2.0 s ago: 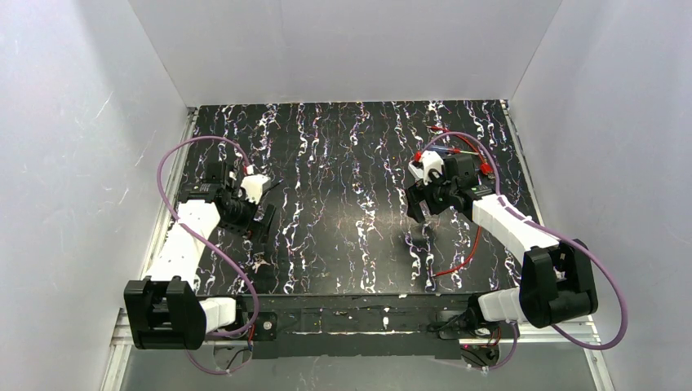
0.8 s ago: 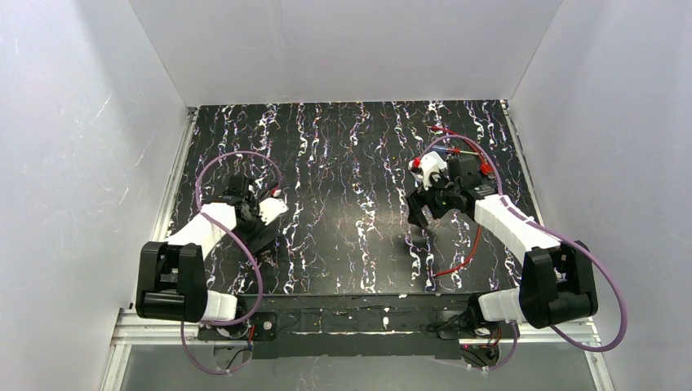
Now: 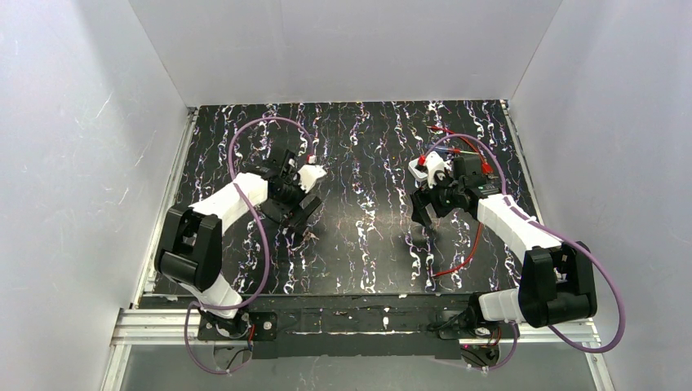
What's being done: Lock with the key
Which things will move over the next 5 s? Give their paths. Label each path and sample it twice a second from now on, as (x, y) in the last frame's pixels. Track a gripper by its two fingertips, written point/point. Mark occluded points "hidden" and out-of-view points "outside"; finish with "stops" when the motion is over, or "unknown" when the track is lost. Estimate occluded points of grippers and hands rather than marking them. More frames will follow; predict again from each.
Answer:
black cable lock: (275, 219) (276, 225) (276, 227) (277, 228) (283, 227) (302, 227) (322, 237) (329, 242) (336, 242) (336, 240) (335, 218)
left gripper: (299, 231)/(291, 229) (299, 237)/(295, 234) (302, 236)/(298, 233) (304, 235)/(299, 232) (309, 230)/(305, 229) (327, 224)/(321, 225) (347, 232)/(341, 234) (356, 236)/(351, 238) (360, 237)/(354, 239) (360, 234)/(355, 237) (327, 203)/(323, 206)
right gripper: (413, 219)/(427, 227) (413, 222)/(428, 230) (412, 223)/(428, 232) (411, 223)/(428, 233) (410, 226)/(428, 235) (405, 227)/(430, 239) (383, 241)/(415, 249) (371, 251)/(402, 254) (363, 251)/(391, 251) (358, 240)/(371, 241) (359, 216)/(363, 220)

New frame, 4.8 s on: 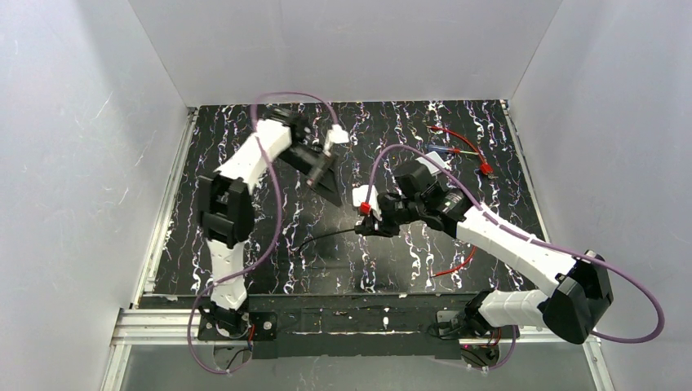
black cable lock: (336, 234) (332, 192) (327, 191) (324, 190) (320, 191) (329, 203) (335, 212) stops
left gripper: (342, 203)/(336, 205) (306, 202)/(304, 207) (298, 189)/(306, 215) (306, 195)/(306, 201) (308, 190)/(307, 195) (315, 204)/(314, 209) (321, 215)/(319, 220) (321, 219)/(320, 224) (320, 218)/(319, 224) (318, 214)/(318, 228) (299, 217)/(303, 230)
right gripper: (356, 229)/(360, 233) (364, 195)/(367, 201) (356, 192)/(358, 199) (355, 191)/(357, 198) (365, 200)/(367, 215) (375, 204)/(379, 232) (373, 212)/(378, 246) (359, 222)/(365, 246) (356, 226)/(362, 240) (357, 226)/(362, 238) (364, 228)/(370, 240)

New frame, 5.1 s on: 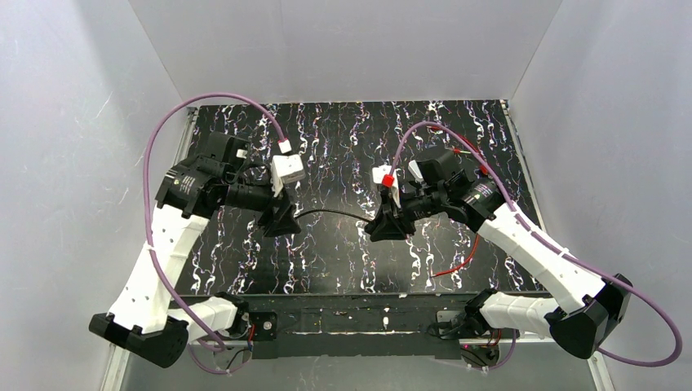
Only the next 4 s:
black cable lock: (333, 217) (333, 217) (334, 211) (333, 177) (334, 155) (338, 155) (340, 157) (340, 160) (341, 163)
left gripper: (296, 217)/(301, 230) (294, 220)/(296, 232) (298, 221)/(298, 228) (311, 189)/(310, 193) (322, 160)/(321, 165) (330, 156)/(328, 160) (335, 162)/(334, 165) (336, 164)/(335, 168) (337, 166)/(336, 171)
right gripper: (365, 228)/(371, 240) (367, 228)/(373, 240) (365, 224)/(372, 235) (351, 197)/(354, 208) (338, 185)/(338, 195) (334, 189)/(334, 198) (333, 191)/(333, 199) stops

